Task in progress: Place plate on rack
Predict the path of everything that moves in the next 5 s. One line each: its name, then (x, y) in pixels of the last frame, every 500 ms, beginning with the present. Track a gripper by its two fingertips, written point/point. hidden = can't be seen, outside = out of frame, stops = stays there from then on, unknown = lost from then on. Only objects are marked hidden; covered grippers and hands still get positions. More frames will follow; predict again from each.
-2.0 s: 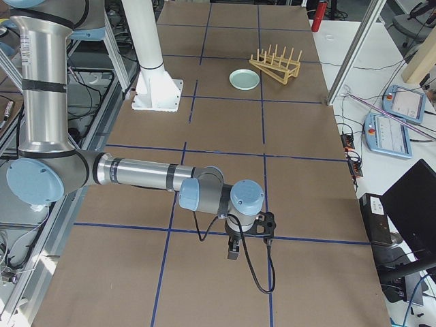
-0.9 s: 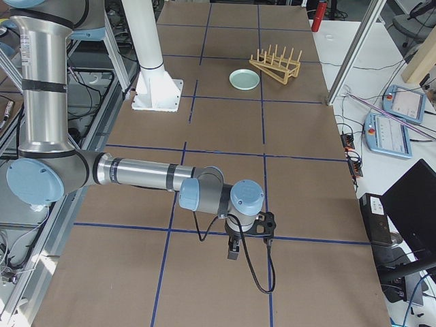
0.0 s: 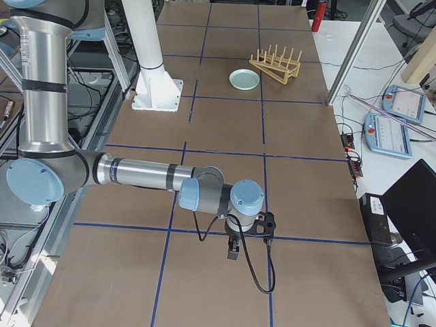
pale green plate: (245, 79) (245, 79) (245, 79) (245, 79) (245, 79) (245, 79) (245, 79) (244, 79) (243, 79) (242, 80) (243, 65)
robot's left gripper: outside/(256, 5) (252, 23)/(249, 28) (239, 49)/(238, 56) (235, 68)/(233, 78) (238, 80)/(237, 91) (242, 84)/(241, 94) (242, 86)/(241, 95) (242, 87)/(241, 94) (241, 89)/(241, 93) (240, 91)/(240, 91) (239, 75)/(239, 75)

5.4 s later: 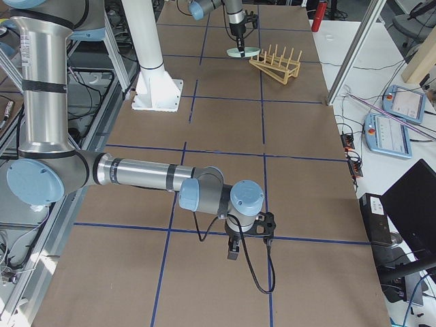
pale green plate: (243, 52) (250, 42) (257, 33) (268, 29) (283, 27) (299, 26) (300, 30) (301, 33) (298, 38) (295, 42) (292, 47)
robot's left gripper: (243, 56)/(243, 56) (254, 37)/(254, 37) (260, 27)/(260, 27) (272, 18)/(272, 18) (290, 14)/(290, 13) (302, 17)/(302, 16) (306, 19)/(306, 19) (303, 26)/(303, 26) (299, 31)/(299, 31) (296, 36)/(296, 35) (294, 39)/(295, 39)

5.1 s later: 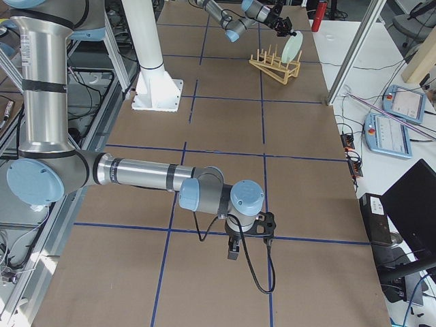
robot's left gripper: (294, 39)/(294, 39) (293, 41)/(295, 38) (289, 43)/(296, 33) (290, 42)/(296, 33) (292, 38)/(294, 34) (286, 31)/(285, 33) (284, 20)/(281, 26) (283, 12)/(279, 20) (273, 13)/(271, 20) outside/(263, 6) outside/(249, 5)

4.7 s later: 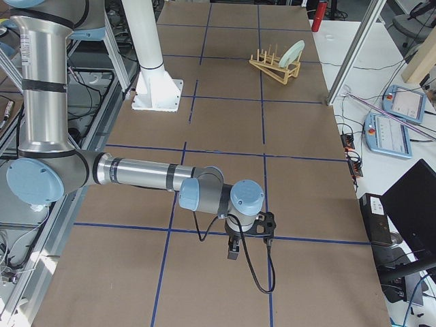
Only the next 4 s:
robot's left gripper: outside/(258, 4) outside/(247, 5) outside/(246, 4) outside/(244, 1) outside stops

